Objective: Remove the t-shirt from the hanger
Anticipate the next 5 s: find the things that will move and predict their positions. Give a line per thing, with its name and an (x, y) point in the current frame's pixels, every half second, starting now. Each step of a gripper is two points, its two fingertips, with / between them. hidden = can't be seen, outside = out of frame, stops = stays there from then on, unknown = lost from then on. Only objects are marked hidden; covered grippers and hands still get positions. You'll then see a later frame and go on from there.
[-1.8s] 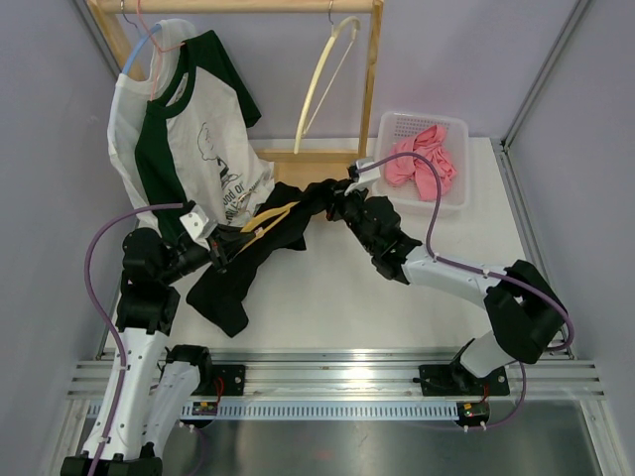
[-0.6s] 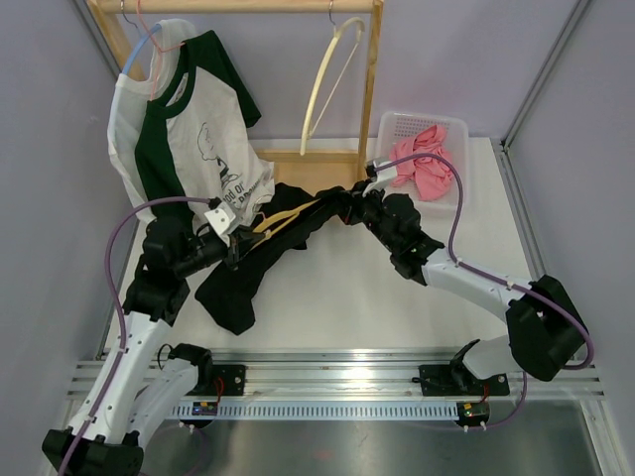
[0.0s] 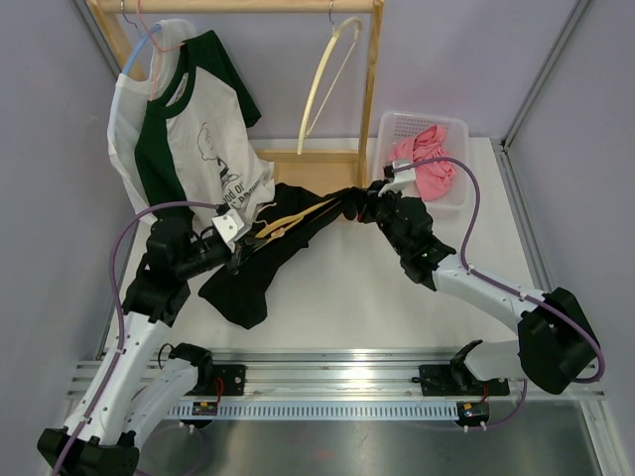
black t-shirt: (272, 250) (268, 249) (266, 251) (269, 248) (274, 243) (273, 255) (272, 267) (271, 278) (270, 277) (280, 276) (294, 274)
yellow hanger: (279, 228) (275, 233) (272, 227) (265, 210) (259, 174) (250, 171) (241, 168) (234, 166) (238, 170) (241, 175) (244, 178)
robot's left gripper: (265, 238)/(265, 238) (261, 245)/(261, 246) (253, 239)/(254, 240) (243, 226)/(244, 227) (232, 210)/(233, 211) (237, 203)/(238, 203) (214, 195)/(215, 195) (225, 193)/(225, 193) (226, 195)/(227, 195) (229, 196)/(230, 196) (231, 198)/(232, 198)
robot's right gripper: (356, 188)/(356, 188) (358, 188)/(358, 188) (350, 188)/(350, 188) (344, 184)/(344, 184) (339, 188)/(339, 188) (296, 234)/(296, 234) (289, 255)/(290, 252) (290, 283)/(292, 275) (287, 288)/(297, 264) (290, 286)/(291, 282) (338, 257)/(338, 257)

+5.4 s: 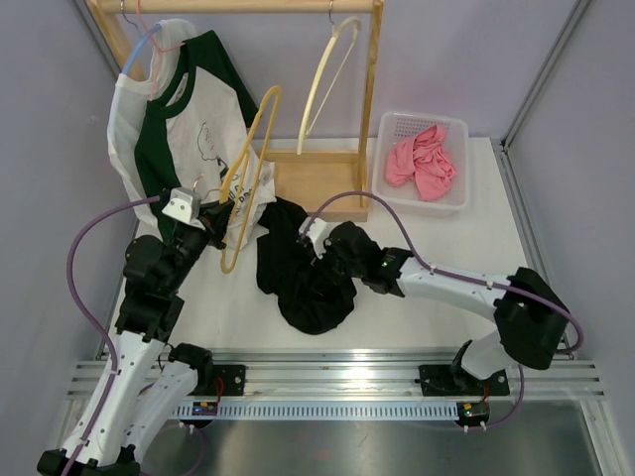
black t-shirt: (302, 270) (302, 271) (300, 272) (309, 254) (338, 231) (404, 197) (407, 134) (423, 134) (414, 168) stops
robot's right gripper: (319, 266)/(319, 266) (304, 311)/(314, 282) (298, 309)/(309, 280) (329, 283)/(330, 282) (372, 228)/(373, 227) (406, 158)/(407, 158) (432, 85)/(433, 85) (447, 77)/(448, 77) (417, 157)/(417, 157) (410, 160)/(423, 167) (405, 127)/(436, 139)

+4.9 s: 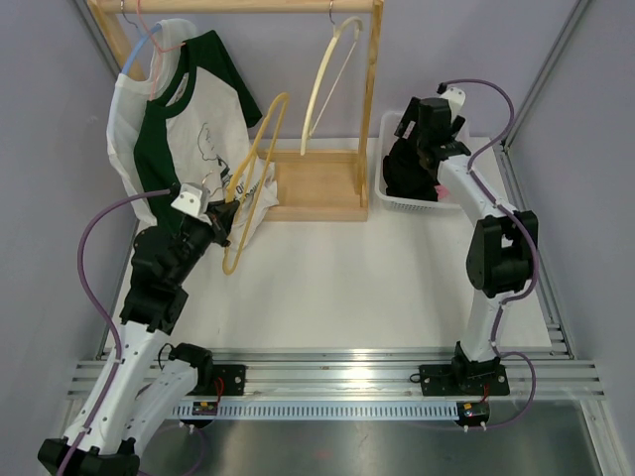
yellow hanger: (250, 182) (250, 165) (255, 132) (265, 87) (271, 70) (273, 61) (284, 65) (281, 74) (266, 111) (253, 172) (239, 233)
robot's left gripper: (237, 200)/(238, 200) (235, 182)/(236, 182) (247, 131)/(247, 131) (260, 86)/(261, 87) (269, 62)/(270, 63) (272, 46)/(273, 46) (292, 55)/(293, 56) (283, 63)/(284, 63) (256, 101)/(257, 101) (224, 177)/(225, 177) (230, 234)/(231, 234)
robot's right gripper: (405, 127)/(435, 139) (405, 149)/(436, 159) (401, 149)/(433, 156) (401, 149)/(433, 155) (402, 151)/(434, 156) (395, 151)/(427, 154) (386, 158)/(415, 155) (351, 175)/(376, 158) (320, 190)/(341, 169) (314, 192)/(333, 168) (305, 216)/(322, 185)

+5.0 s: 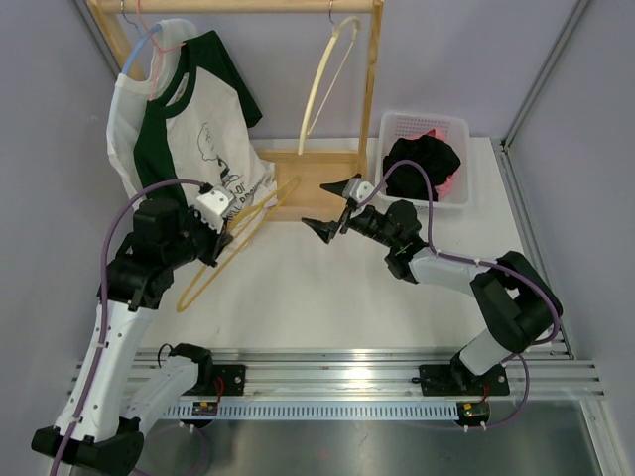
yellow hanger: (238, 239) (238, 251) (233, 261) (224, 262) (222, 260) (221, 258) (221, 251) (222, 201) (225, 142) (244, 102) (250, 100)
robot's left gripper: (231, 236)/(232, 236) (238, 248)/(238, 248) (238, 251)/(239, 251) (234, 245)/(235, 246) (231, 241)/(231, 241) (233, 236)/(233, 237) (233, 230)/(233, 231) (225, 199)/(226, 199) (226, 120)/(227, 121) (245, 76)/(245, 76) (247, 76)/(248, 76)
robot's right gripper: (303, 217)/(320, 186) (288, 220)/(303, 190) (278, 223)/(286, 204) (276, 219)/(279, 212) (269, 220)/(271, 213) (274, 226)/(283, 204) (282, 221)/(302, 188) (293, 211)/(319, 180) (319, 201)/(353, 172) (327, 202)/(362, 174) (327, 202)/(363, 174)

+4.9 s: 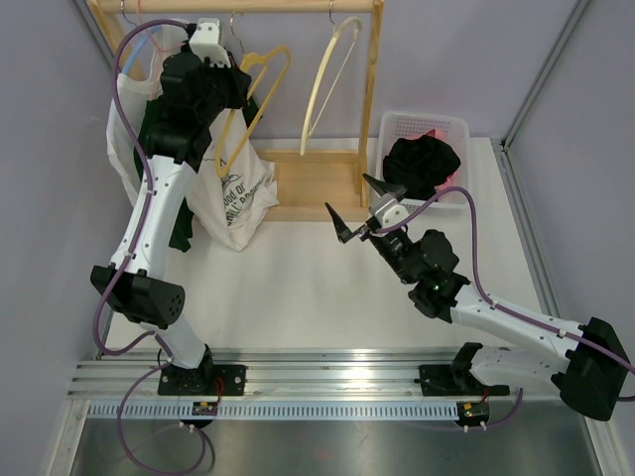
yellow hanger: (250, 100) (255, 103) (251, 96) (251, 77) (283, 79) (304, 83) (306, 83) stops
cream hanger: (329, 77) (330, 77) (330, 77) (330, 77) (330, 77) (328, 76) (333, 76) (341, 76) (347, 75) (345, 74) (342, 77)
robot's left gripper: (247, 76)/(248, 76) (252, 79)/(253, 79) (244, 89)/(245, 89) (246, 52)/(247, 52) (286, 56)/(286, 56) (304, 60)/(310, 61) (267, 62)/(300, 73) (184, 70)/(224, 80) (143, 68)/(174, 71) (143, 59)/(170, 61) (151, 45)/(168, 46)

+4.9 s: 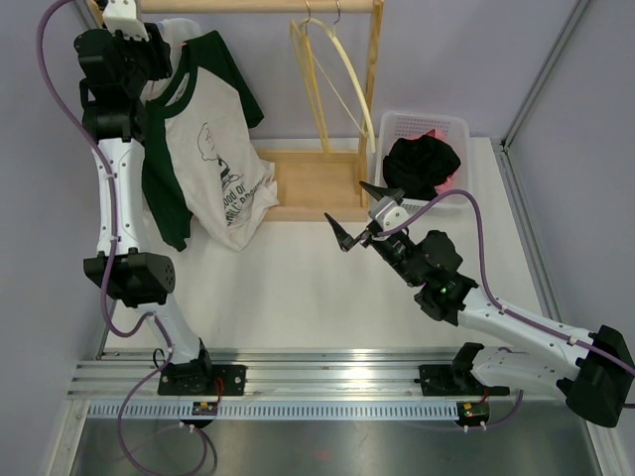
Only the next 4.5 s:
green and white t-shirt: (203, 144) (206, 144) (214, 142) (215, 154) (217, 199) (219, 242) (222, 260) stops
pink wire hanger: (173, 71) (171, 70) (186, 65) (190, 82) (198, 146) (205, 203) (218, 228) stops
cream hanger: (342, 76) (340, 77) (338, 78) (331, 79) (329, 79) stops
robot's left gripper: (147, 43)/(167, 45) (162, 48)/(163, 48) (183, 37)/(184, 37) (184, 57)/(184, 57) (188, 122)/(188, 122) (203, 189)/(203, 189) (223, 216)/(224, 216) (222, 217)/(222, 217) (217, 214)/(218, 214) (215, 213)/(216, 213)
robot's right gripper: (326, 212)/(359, 182) (326, 213)/(358, 182) (326, 213)/(359, 182) (324, 213)/(356, 183) (323, 215)/(355, 184) (295, 222)/(319, 187) (260, 210)/(282, 185) (247, 203)/(269, 180) (239, 209)/(262, 186) (239, 201)/(261, 182)

